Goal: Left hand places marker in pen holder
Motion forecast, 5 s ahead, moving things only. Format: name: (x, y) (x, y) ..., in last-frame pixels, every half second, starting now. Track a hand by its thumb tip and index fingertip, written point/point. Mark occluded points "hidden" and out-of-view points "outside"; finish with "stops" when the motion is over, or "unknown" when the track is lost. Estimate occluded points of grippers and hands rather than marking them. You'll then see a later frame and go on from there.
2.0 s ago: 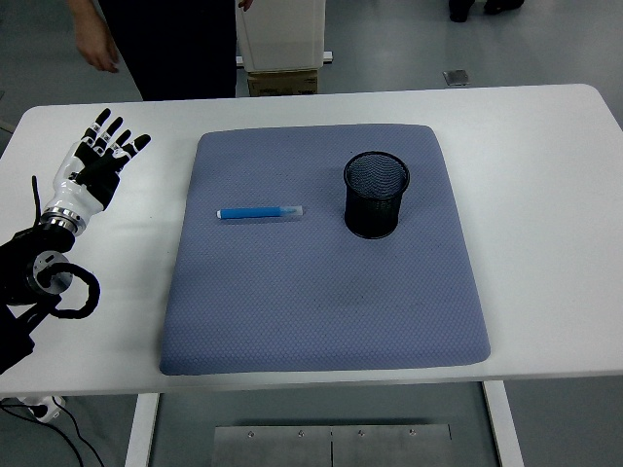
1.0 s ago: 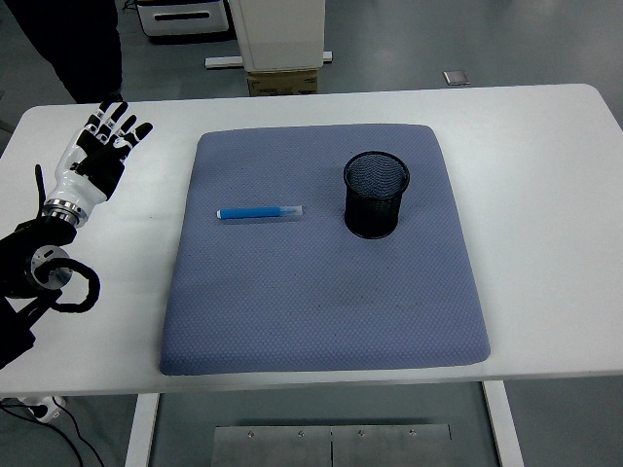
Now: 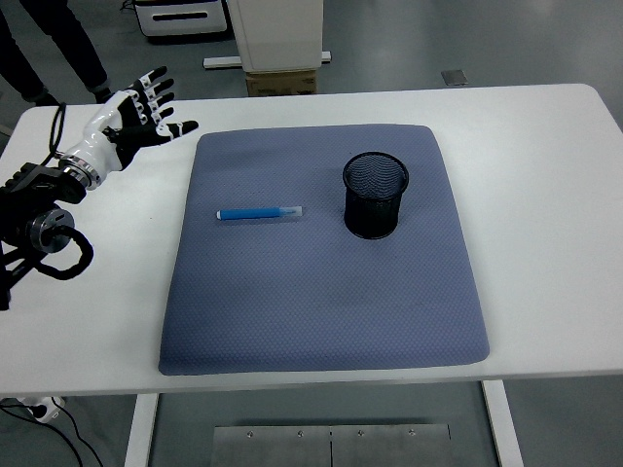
black and white left robot hand: (197, 125)/(173, 110) (219, 130)/(194, 96) (243, 195)/(260, 124) (253, 230)/(288, 164) (251, 239)/(296, 179) (247, 244)/(295, 187) (252, 238)/(288, 206) (255, 234)/(283, 216) (259, 230)/(282, 219) (263, 228)/(282, 220) (264, 228)/(278, 222)

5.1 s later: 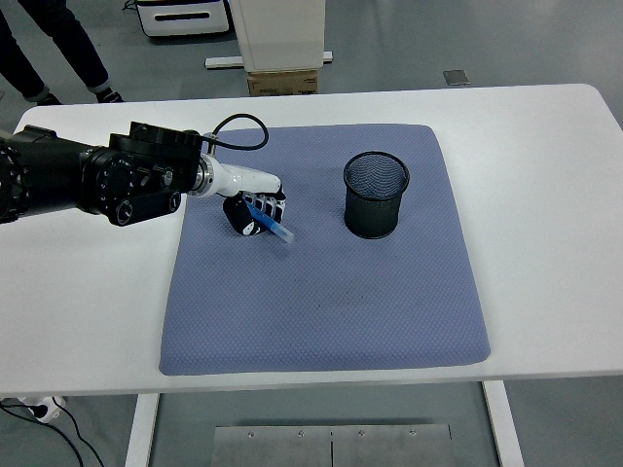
blue marker: (263, 218) (262, 214) (263, 217) (263, 220) (265, 221) (266, 207) (279, 173) (328, 152) (397, 145) (413, 146) (410, 146)
black and white left robot hand: (264, 228)/(277, 222) (265, 225)/(277, 217) (265, 227)/(281, 221) (264, 229)/(282, 223) (264, 229)/(281, 225) (265, 215)/(281, 210) (279, 181)/(296, 175) (327, 160)/(345, 150) (395, 154)/(413, 139) (415, 152)/(431, 133) (413, 152)/(426, 132)

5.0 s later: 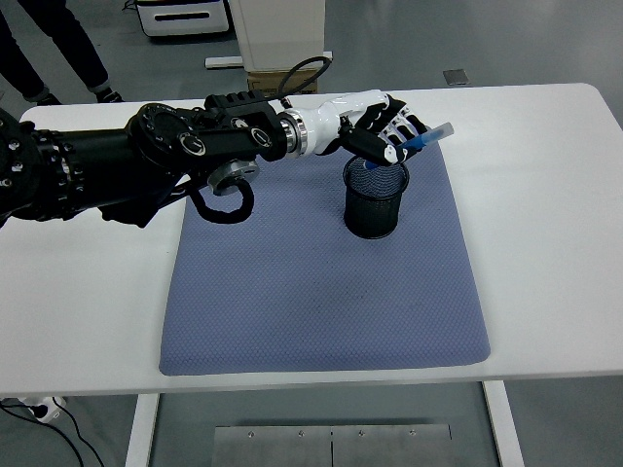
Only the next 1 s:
blue marker: (410, 146) (378, 194) (377, 198)
black and white left robot hand: (413, 152)/(426, 132) (388, 104)/(390, 61) (281, 76)/(261, 31)

